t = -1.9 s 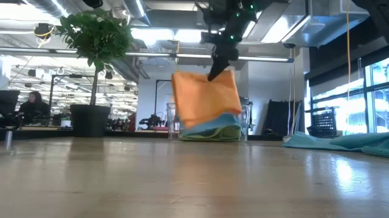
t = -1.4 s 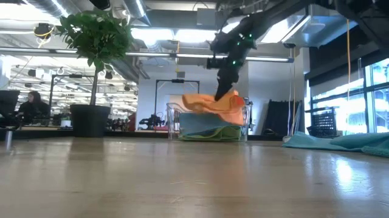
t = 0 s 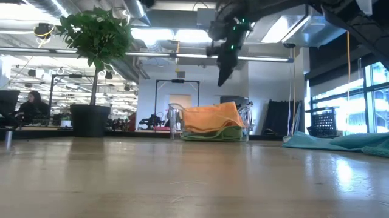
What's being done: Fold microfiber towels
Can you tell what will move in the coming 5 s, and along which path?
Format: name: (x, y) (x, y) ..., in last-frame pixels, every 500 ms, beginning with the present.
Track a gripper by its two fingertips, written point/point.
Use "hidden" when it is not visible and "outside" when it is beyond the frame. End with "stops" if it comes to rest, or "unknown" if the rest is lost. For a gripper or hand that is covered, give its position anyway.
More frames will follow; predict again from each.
robot's left gripper: (150, 6)/(152, 7) (189, 52)/(192, 55) (202, 79)/(202, 80) (209, 88)/(209, 88) (204, 97)/(204, 97) (197, 111)/(197, 111) (197, 111)/(197, 111) (198, 111)/(198, 111) (194, 117)/(194, 117) (189, 107)/(189, 107) (200, 84)/(200, 84)
robot's right gripper: (220, 87)/(220, 86) (212, 94)/(213, 95) (218, 105)/(218, 105) (221, 109)/(221, 109) (222, 117)/(222, 117) (222, 127)/(222, 127) (221, 115)/(221, 115) (220, 121)/(220, 121) (223, 130)/(223, 130) (223, 116)/(223, 116) (237, 84)/(237, 85)

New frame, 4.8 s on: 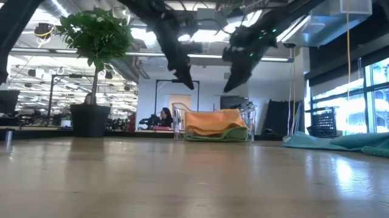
blue microfiber towel with white tag: (343, 142) (343, 142) (343, 142) (343, 142) (341, 141) (328, 137) (301, 121) (275, 106) (268, 102) (269, 96) (270, 95)
teal microfiber towel: (380, 151) (380, 151) (380, 151) (380, 151) (379, 151) (376, 151) (372, 150) (367, 150) stops
robot's left gripper: (193, 88)/(193, 88) (214, 82)/(214, 82) (221, 76)/(221, 76) (221, 60)/(221, 60) (219, 54)/(219, 54) (217, 47)/(217, 47) (204, 53)/(204, 53) (195, 64)/(197, 64) (208, 68)/(213, 65) (206, 93)/(210, 95) (206, 96)/(211, 98)
robot's right gripper: (225, 92)/(225, 92) (261, 85)/(260, 85) (294, 118)/(294, 118) (291, 150)/(291, 146) (290, 156)/(290, 155) (251, 113)/(251, 113) (258, 65)/(257, 65) (247, 16)/(246, 17) (252, 9)/(251, 10) outside outside

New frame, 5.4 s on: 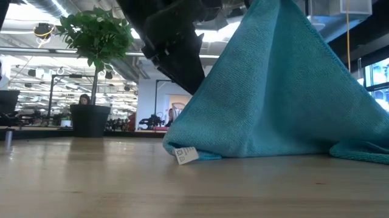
blue microfiber towel with white tag: (270, 95) (270, 104) (276, 96) (277, 99) (279, 107) (279, 108) (280, 108) (283, 109) (285, 110) (285, 98) (305, 87)
robot's left gripper: (204, 99)/(208, 101) (194, 104)/(197, 104) (189, 108)/(193, 107) (185, 109)/(189, 108) (193, 93)/(196, 90) (198, 90)/(204, 85) (207, 84)/(216, 77) (199, 128)/(208, 125) (188, 130)/(193, 130) (181, 83)/(181, 83) outside
robot's right gripper: outside (255, 18)/(254, 18) outside (267, 1)/(267, 1) (272, 24)/(272, 24) (273, 25)/(272, 25) (273, 26)/(272, 26) (274, 30)/(274, 30) (274, 31)/(274, 31) (277, 21)/(277, 21) outside

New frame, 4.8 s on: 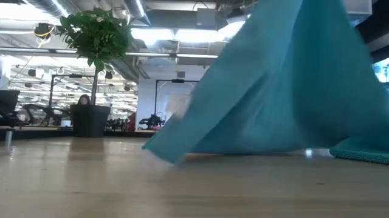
blue microfiber towel with white tag: (286, 82) (334, 94) (298, 85) (302, 83) (304, 86) (301, 88) (301, 91) (300, 94) (301, 93) (264, 89) (227, 85)
robot's left gripper: outside outside outside (226, 7)/outside outside (283, 19)/outside (276, 26)/outside (276, 75)/(290, 54) (277, 65)/(287, 51) (281, 30)/(281, 30) outside

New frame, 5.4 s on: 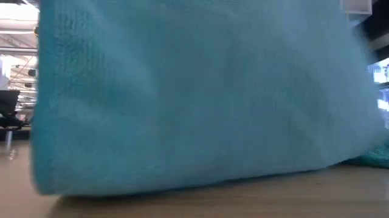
blue microfiber towel with white tag: (198, 82) (167, 67) (174, 95) (179, 118) (176, 119) (182, 129) (188, 129) (189, 136) (182, 143) (180, 145) (180, 146)
robot's left gripper: outside outside outside (98, 25)/(98, 25) (111, 63)/(111, 63) (106, 119)/(106, 119) (99, 109)/(99, 109) (90, 127)/(90, 127) (97, 131)/(93, 134) stops
robot's right gripper: outside outside outside (211, 40)/(211, 40) (229, 78)/(229, 78) (262, 93)/(261, 93) (288, 119)/(287, 119) (315, 118)/(310, 121) (313, 121)/(298, 127) (318, 110)/(298, 109) (315, 169)/(287, 152)

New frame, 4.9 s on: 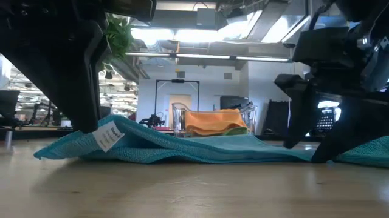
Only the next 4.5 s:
blue microfiber towel with white tag: (181, 145) (179, 149) (178, 148) (188, 135) (208, 136) (205, 145) (209, 150) (211, 140) (208, 125) (210, 123)
robot's left gripper: (99, 130)/(96, 133) (81, 166)/(76, 173) (85, 163)/(83, 166) (91, 144)/(91, 144) (130, 121)/(130, 121) (133, 148)/(133, 148) (74, 158)/(74, 158) (72, 159)/(72, 159) (103, 90)/(103, 90) (142, 73)/(142, 73)
robot's right gripper: (314, 167)/(287, 151) (322, 157)/(294, 143) (304, 156)/(294, 148) (295, 124)/(294, 122) (304, 116)/(302, 115) (326, 131)/(322, 129) (346, 132)/(339, 130) (355, 132)/(346, 131) (285, 74)/(285, 74) (273, 72)/(273, 72)

